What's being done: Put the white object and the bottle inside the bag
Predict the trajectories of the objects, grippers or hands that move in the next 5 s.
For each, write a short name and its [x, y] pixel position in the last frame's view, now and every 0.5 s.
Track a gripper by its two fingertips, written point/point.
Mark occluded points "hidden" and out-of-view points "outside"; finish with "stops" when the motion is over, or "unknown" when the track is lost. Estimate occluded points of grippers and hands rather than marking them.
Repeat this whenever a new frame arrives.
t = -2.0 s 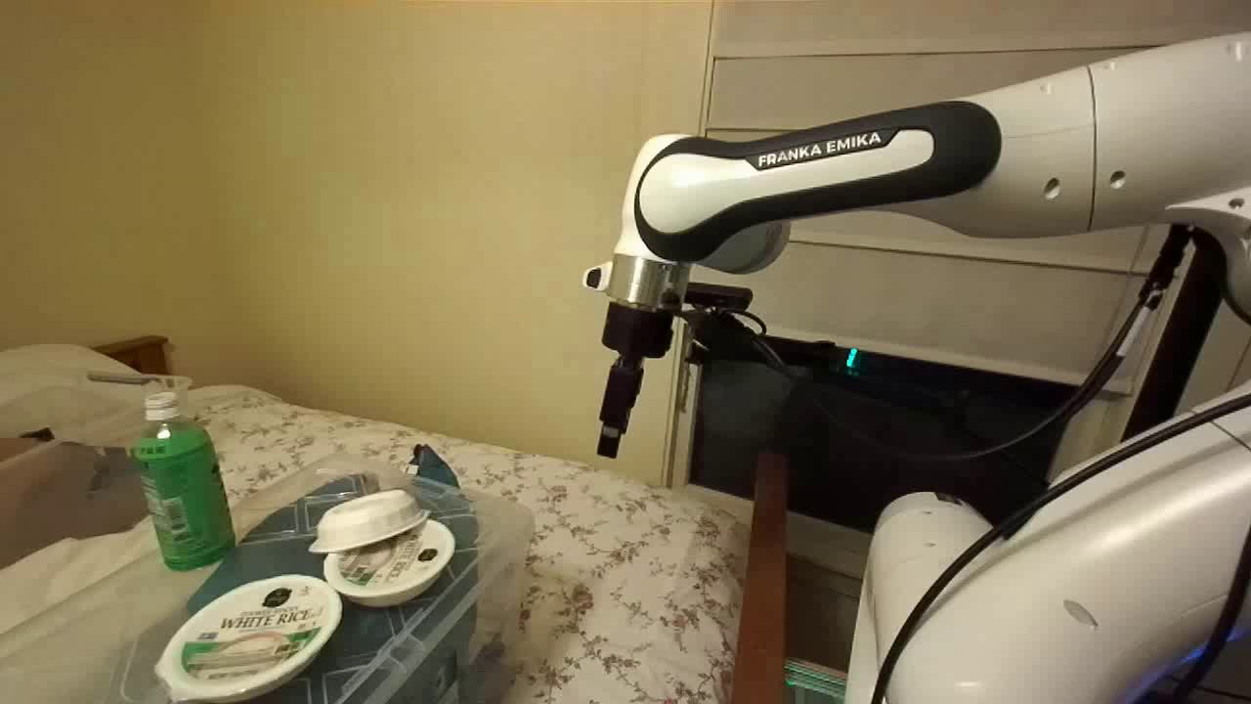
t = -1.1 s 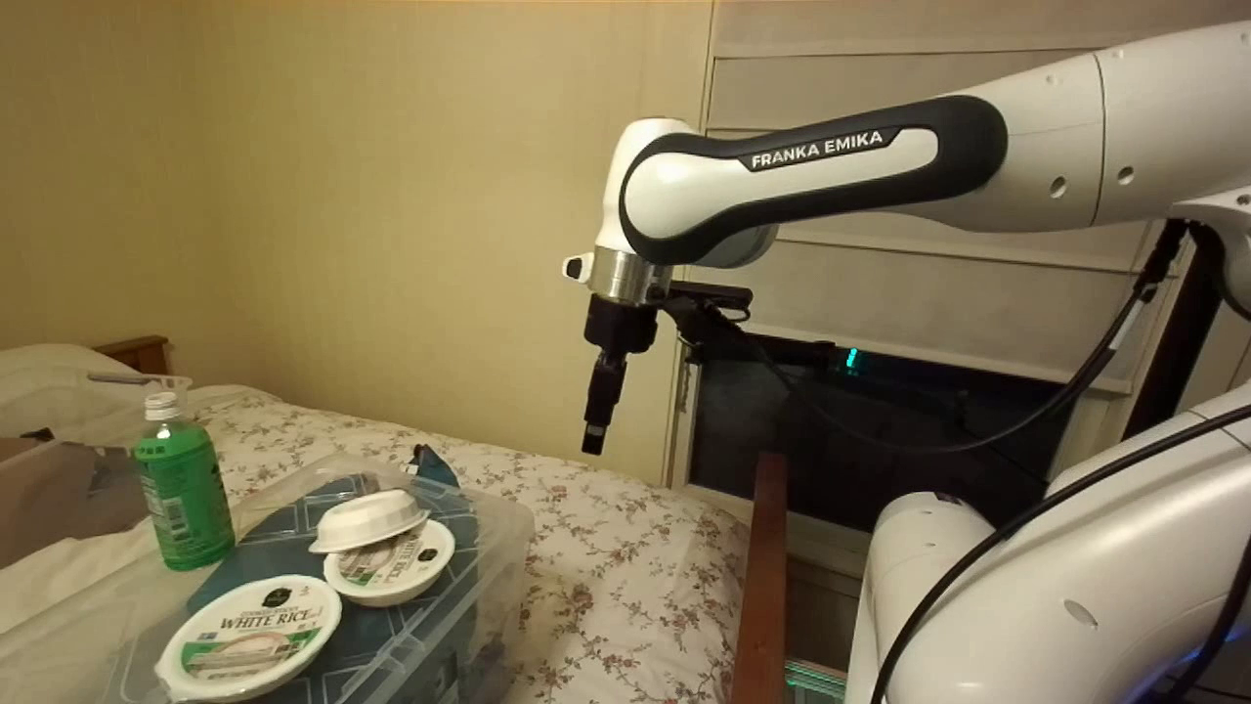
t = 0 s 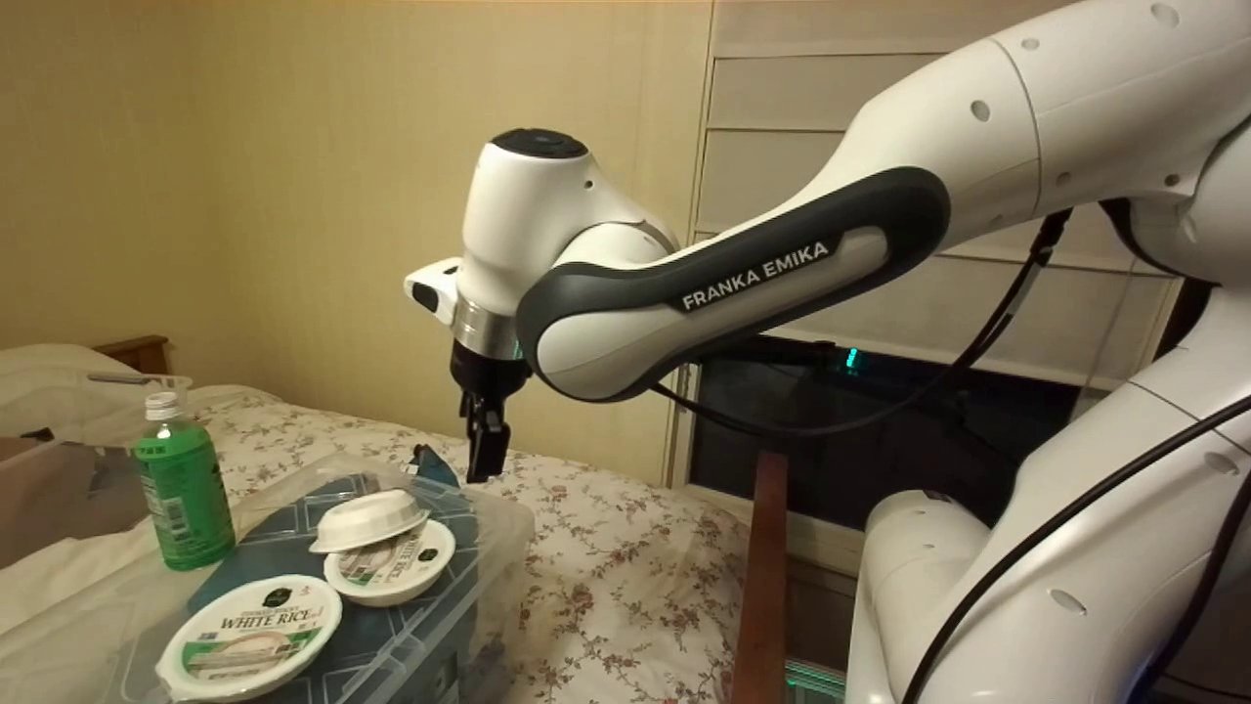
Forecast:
white rice bowl: [369, 520] [369, 520] [369, 520] [369, 520] [369, 520] [369, 520] [368, 520] [364, 504] [344, 491] [247, 553] [141, 647]
gripper: [468, 415]/[475, 475] [433, 423]/[441, 487] [397, 456]/[409, 523] [377, 479]/[393, 546] [370, 472]/[388, 538] [364, 479]/[381, 544] [365, 494]/[378, 540] [365, 485]/[371, 508] [351, 466]/[353, 493] [272, 507]/[283, 543] outside

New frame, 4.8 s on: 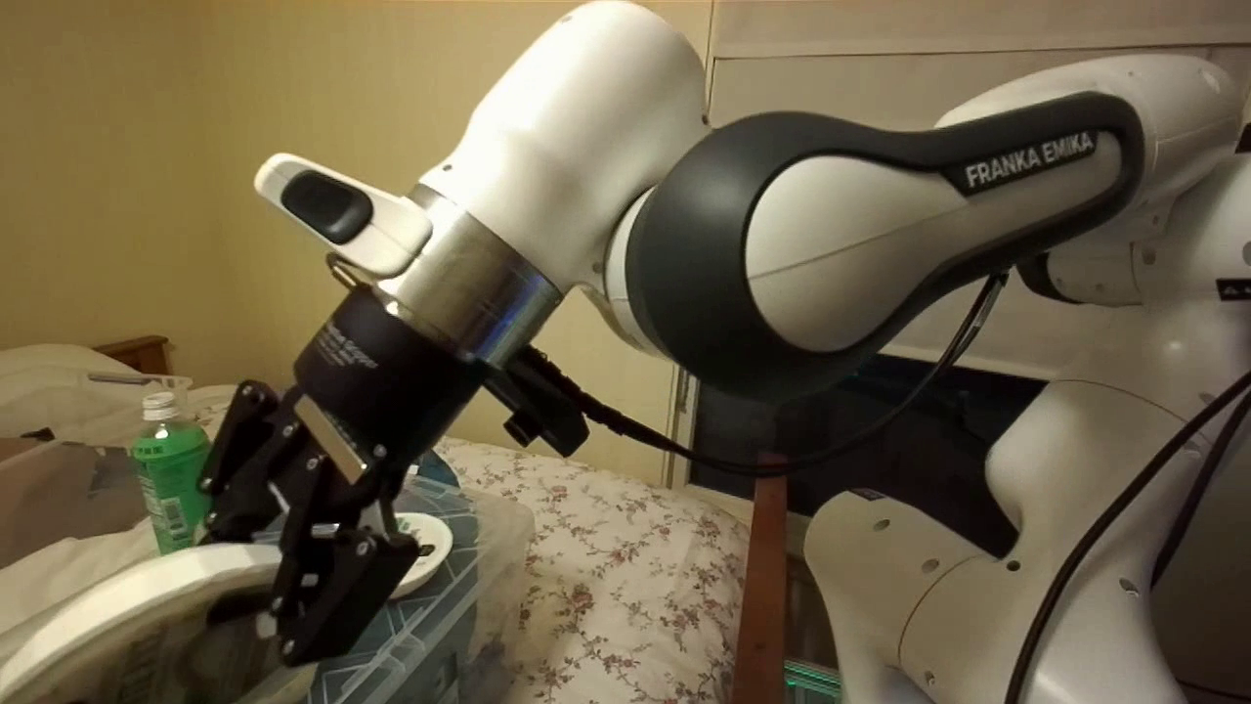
gripper: [189, 586]/[210, 634] outside outside outside outside outside [225, 556]/[276, 630] [399, 489]/[428, 548] [442, 487]/[455, 541] [474, 488]/[466, 523] [456, 508]/[423, 527]

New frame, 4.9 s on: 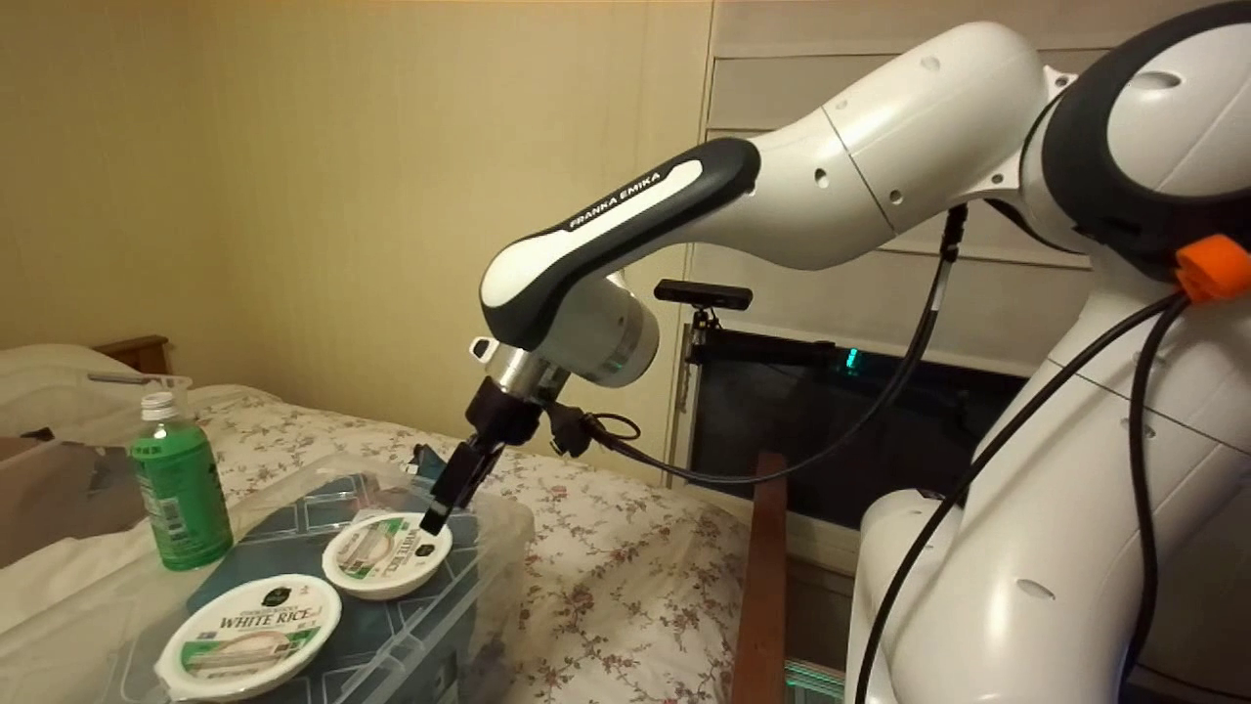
white rice bowl: [387, 555] [387, 555] [387, 555] [386, 556] [367, 564] [356, 551] [307, 512] [145, 665] hidden hidden hidden
white rice bowl: [248, 638] [248, 638] [248, 638] [246, 638] [224, 649] [216, 651] [210, 653] [209, 653] [209, 653] hidden hidden
gripper: [459, 506]/[432, 530] [446, 511]/[401, 516] [445, 512]/[397, 515] [434, 531]/[398, 535] [415, 535]/[404, 536] [401, 510]/[397, 510] [365, 454]/[362, 454] [198, 583]/[193, 588] outside outside outside

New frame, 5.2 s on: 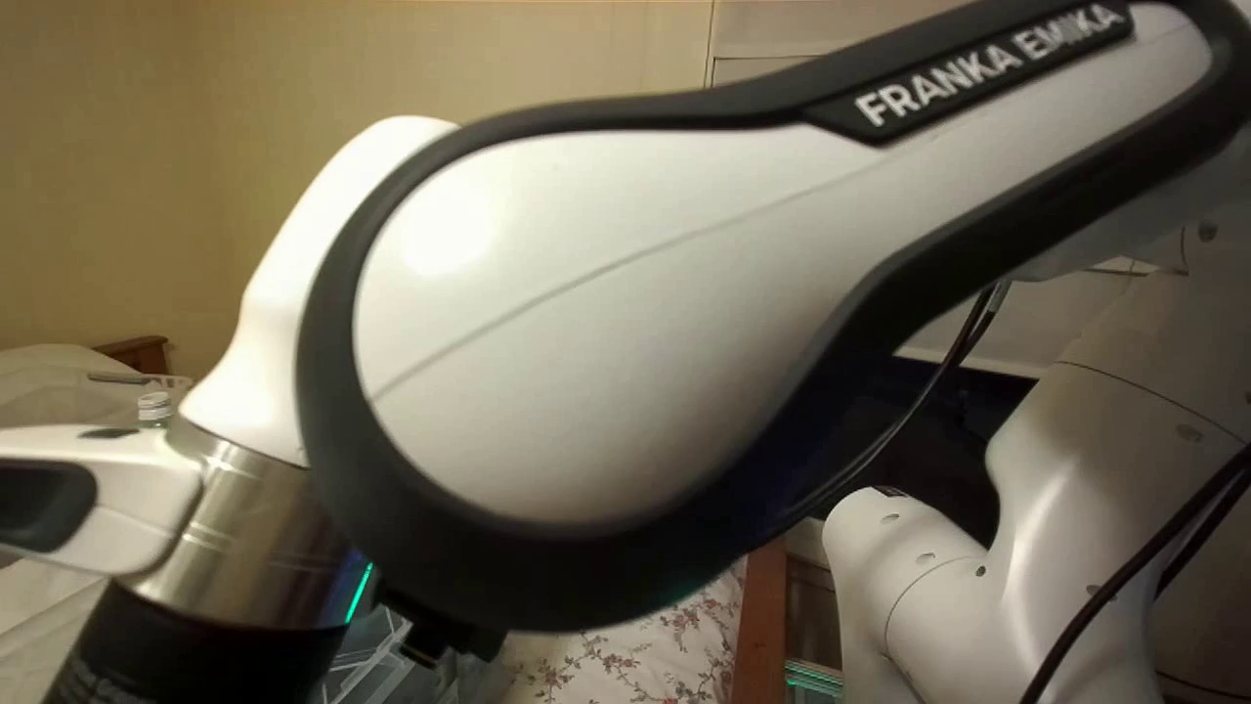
green bottle: [178, 487] [178, 487] [178, 487] [178, 487] [178, 487] [178, 487] [176, 486] [161, 478] [80, 545] [4, 614] hidden
gripper: outside [158, 530]/[169, 627] [270, 376]/[234, 419] [206, 354]/[132, 383] [190, 376]/[109, 407] [195, 380]/[115, 409] [159, 396]/[110, 414] [155, 395]/[126, 405] [7, 365]/outside outside outside

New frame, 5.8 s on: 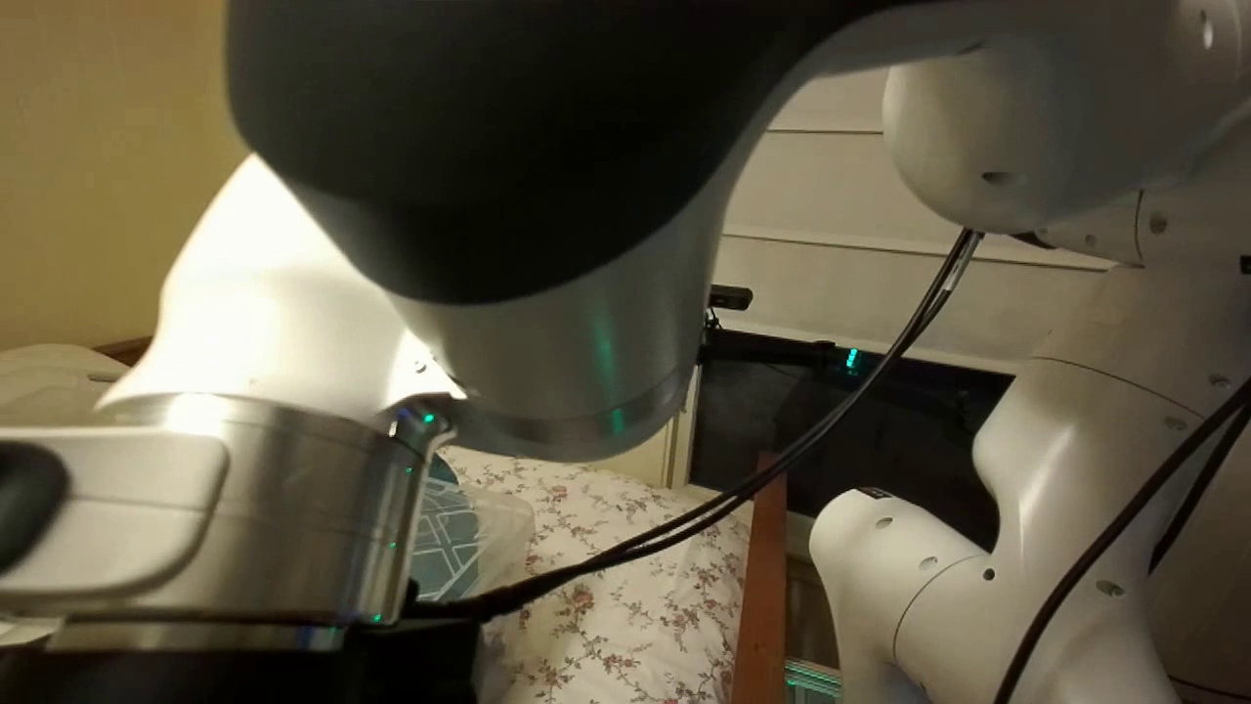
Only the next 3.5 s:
gripper: outside outside outside outside outside outside [122, 567]/[224, 633] [331, 458]/[395, 515]

